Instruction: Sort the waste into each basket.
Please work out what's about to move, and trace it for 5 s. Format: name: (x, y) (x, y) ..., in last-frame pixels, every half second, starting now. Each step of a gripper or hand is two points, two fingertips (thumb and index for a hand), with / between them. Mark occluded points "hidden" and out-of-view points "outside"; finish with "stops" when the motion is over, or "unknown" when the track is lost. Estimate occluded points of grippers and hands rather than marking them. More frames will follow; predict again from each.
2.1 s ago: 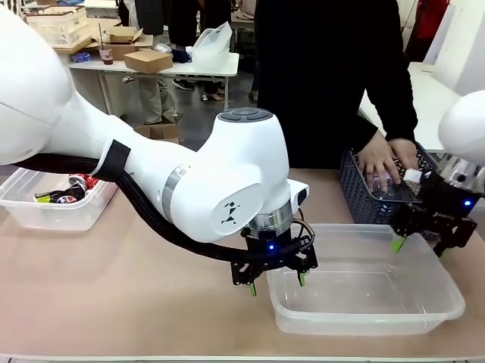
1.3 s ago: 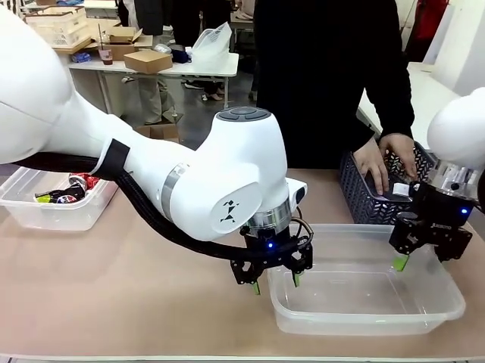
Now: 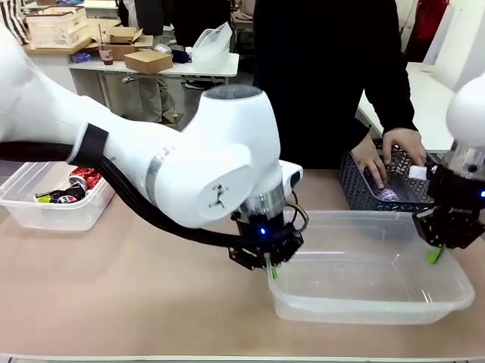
clear plastic bin: (369, 267) (322, 178) (248, 141) (252, 149) stops
tall clear plastic bottle: (417, 186) hidden (418, 187) (416, 188) (415, 187) (389, 138) (274, 80) (246, 114) (239, 139) (235, 142) (236, 147)
water bottle with blue cap: (385, 191) hidden (384, 174) (382, 181) (380, 184) (368, 178) (364, 177) (365, 168) (353, 118) (289, 76) (251, 117)
hand on the left: (385, 172)/(382, 188) outside (375, 157)/(374, 174) (396, 162)/(401, 182) (399, 163)/(407, 181) (375, 132)/(378, 150) (277, 62)/(268, 94) (255, 89)/(251, 106) (267, 71)/(266, 88) (288, 58)/(289, 79) (267, 75)/(261, 91)
hand on the right: (387, 163)/(421, 166) outside (394, 154)/(402, 176) (393, 157)/(412, 176) (393, 161)/(419, 178) (381, 118)/(394, 127) (365, 149)/(389, 168) (356, 151)/(372, 172) (354, 111)/(370, 123) (324, 93)/(337, 101) (368, 161)/(393, 170)
robot's left gripper: (273, 274)/(271, 274) (226, 192)/(224, 193) (169, 150)/(167, 151) (182, 156)/(181, 157) (178, 156)/(176, 157) stops
robot's right gripper: (433, 262)/(430, 261) (402, 174)/(399, 174) (328, 137)/(326, 137) (326, 143)/(324, 143) stops

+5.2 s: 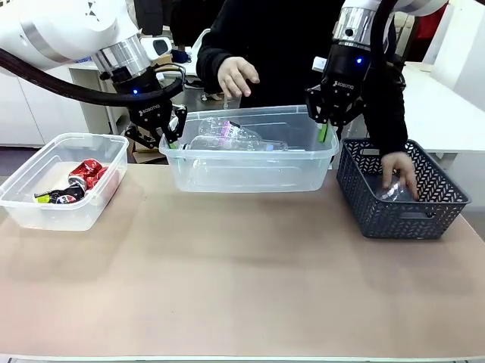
clear plastic bin: (249, 149) (249, 149) (249, 149) (249, 149) (249, 149) (250, 147) (252, 140) (254, 132) (255, 126) stops
tall clear plastic bottle: (236, 149) (236, 149) (236, 150) (236, 150) (236, 150) (237, 149) (239, 142) (242, 134) (244, 129) stops
water bottle with blue cap: (236, 134) (236, 134) (235, 135) (234, 137) (234, 137) (235, 136) (237, 129) (240, 122) (241, 117) (240, 120) (239, 123)
clear plastic cup: (396, 194) (305, 94) (271, 104) (286, 131) (286, 133) (286, 132) (286, 125) (286, 118) (286, 113) stops
hand on the left: (258, 82)/(249, 95) (296, 91)/(300, 104) (262, 77)/(256, 87) (256, 85)/(250, 98) (225, 102)/(216, 123) (188, 99)/(197, 133) (195, 96)/(202, 126) (202, 93)/(206, 120) (207, 91)/(210, 115) (207, 93)/(211, 115) (208, 95)/(211, 114)
hand on the right: (386, 188)/(415, 197) (306, 79)/(314, 92) outside outside (305, 92)/(309, 121) (310, 84)/(306, 131) (309, 85)/(305, 125) (308, 87)/(304, 120) (308, 89)/(303, 116) stops
robot's left gripper: (178, 157)/(176, 158) (178, 157)/(176, 158) (178, 157)/(176, 158) (178, 157)/(176, 158) (178, 157)/(176, 158) (179, 157)/(177, 158) (187, 130)/(186, 131) (194, 134)/(193, 135) (195, 133)/(193, 134) (198, 132)/(189, 136) (208, 119)/(182, 129)
robot's right gripper: (322, 143)/(320, 142) (322, 143)/(320, 142) (322, 143)/(320, 142) (322, 143)/(320, 142) (322, 143)/(320, 142) (322, 142)/(320, 141) (319, 120)/(317, 119) (317, 124)/(315, 124) (318, 121)/(316, 121) (322, 122)/(313, 119) (326, 117)/(306, 112)

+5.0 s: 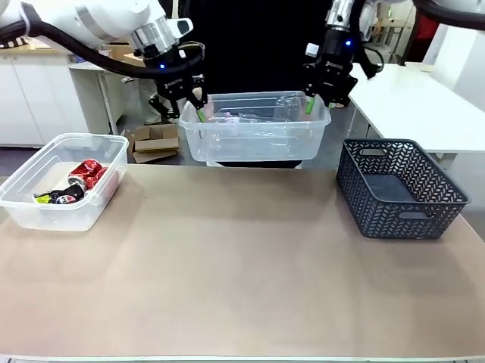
clear plastic bin: (255, 127) (255, 130) (255, 130) (255, 131) (253, 132) (247, 130) (242, 129) (245, 128) (237, 125) (202, 132) (158, 175)
tall clear plastic bottle: (243, 129) (244, 133) (244, 134) (243, 135) (241, 136) (236, 134) (231, 133) (233, 131) (227, 127) (192, 134) (150, 170)
water bottle with blue cap: (239, 123) (237, 126) (237, 127) (236, 128) (235, 128) (230, 126) (224, 125) (227, 123) (228, 119) (214, 124) (191, 169)
clear plastic cup: (286, 113) (286, 116) (286, 116) (286, 118) (284, 118) (279, 116) (273, 115) (276, 113) (266, 114) (190, 119) (166, 174)
hand on the left: (208, 95)/(211, 114) (207, 99)/(211, 120) (206, 99)/(211, 122) (205, 102)/(212, 124) (203, 103)/(211, 125) (198, 102)/(205, 123) (190, 101)/(199, 123) (191, 98)/(198, 120) (192, 91)/(192, 112) (187, 104)/(197, 116) (185, 132)/(199, 144)
hand on the right: (309, 92)/(303, 117) (308, 93)/(303, 120) (307, 93)/(302, 121) (305, 95)/(300, 124) (303, 95)/(297, 125) (297, 92)/(293, 123) (291, 91)/(287, 123) (294, 90)/(292, 122) (298, 92)/(299, 125) (264, 100)/(257, 143) (278, 132)/(273, 148)
robot's left gripper: (208, 119)/(182, 129) (209, 116)/(179, 128) (210, 113)/(178, 126) (209, 78)/(176, 97) (130, 36)/(110, 80) (122, 70)/(103, 109) (120, 65)/(101, 105) stops
robot's right gripper: (326, 117)/(306, 112) (334, 118)/(304, 111) (338, 116)/(305, 107) (338, 93)/(303, 82) (375, 75)/(350, 27) (395, 115)/(376, 69) (393, 103)/(374, 55) stops

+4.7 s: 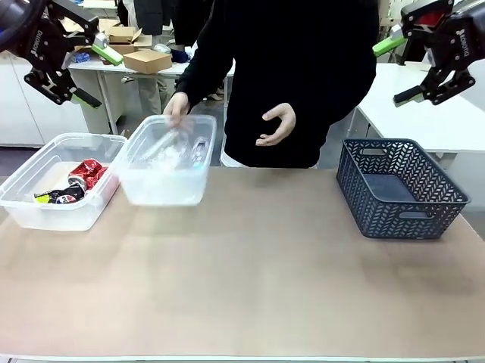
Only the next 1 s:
clear plastic bin: (165, 160) (154, 185) (154, 185)
tall clear plastic bottle: (153, 155) (148, 179) (148, 179)
water bottle with blue cap: (198, 154) (187, 180) (187, 180)
clear plastic cup: (171, 156) (164, 186) (164, 186)
hand on the left: (175, 123)/(187, 129) (191, 139)/(206, 154) outside
hand on the right: (264, 117)/(256, 143) (287, 142)/(284, 151) (302, 153)/(304, 159)

